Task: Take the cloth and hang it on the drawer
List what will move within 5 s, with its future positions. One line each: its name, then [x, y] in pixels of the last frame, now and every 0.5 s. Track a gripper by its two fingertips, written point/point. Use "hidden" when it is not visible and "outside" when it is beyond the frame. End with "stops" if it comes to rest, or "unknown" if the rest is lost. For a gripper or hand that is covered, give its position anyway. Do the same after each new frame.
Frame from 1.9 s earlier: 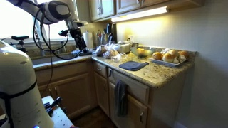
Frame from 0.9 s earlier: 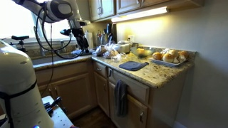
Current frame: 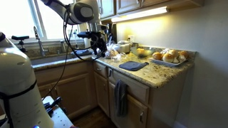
gripper: [104, 57]/[97, 55] [110, 58]/[102, 56] [111, 58]/[103, 56] [122, 58]/[113, 57] [131, 61]/[121, 60] [133, 63]/[124, 62] [133, 62]/[124, 61] [137, 63]/[128, 61] [140, 63]/[132, 61] [141, 65]/[134, 63] [141, 66]/[133, 64]

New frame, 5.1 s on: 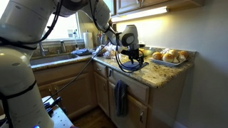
dark blue pot holder cloth: [133, 66] [133, 66] [131, 65] [129, 65] [124, 65] [115, 66] [112, 67] [108, 69] [101, 72] [95, 76] [94, 82]
gripper: [141, 66]/[133, 64] [140, 66]/[134, 64] [139, 65]/[136, 64] [136, 64]/[135, 64] [128, 62]/[127, 62] [116, 63]/[116, 63] [116, 64]/[115, 63] [113, 65]/[112, 65] [102, 66]/[101, 66] [97, 69]/[96, 69] [98, 76]/[97, 76]

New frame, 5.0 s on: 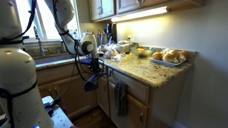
dark blue pot holder cloth: [94, 82] [97, 84] [99, 84] [99, 84] [100, 86] [101, 88] [103, 86] [103, 87] [102, 87] stops
gripper: [98, 76]/[97, 76] [101, 79]/[100, 79] [103, 78]/[102, 78] [102, 78]/[102, 78] [103, 82]/[103, 81] [105, 84]/[104, 83] [106, 81]/[105, 81] [107, 81]/[106, 81] [105, 81]/[104, 81] stops

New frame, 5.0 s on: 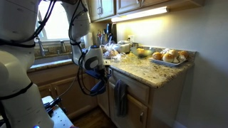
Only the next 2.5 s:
dark blue pot holder cloth: [100, 87] [104, 88] [108, 90] [110, 90] stops
gripper: [103, 82]/[103, 81] [103, 83]/[102, 83] [104, 84]/[102, 83] [105, 84]/[100, 80] [104, 82]/[97, 78] [103, 81]/[95, 77]

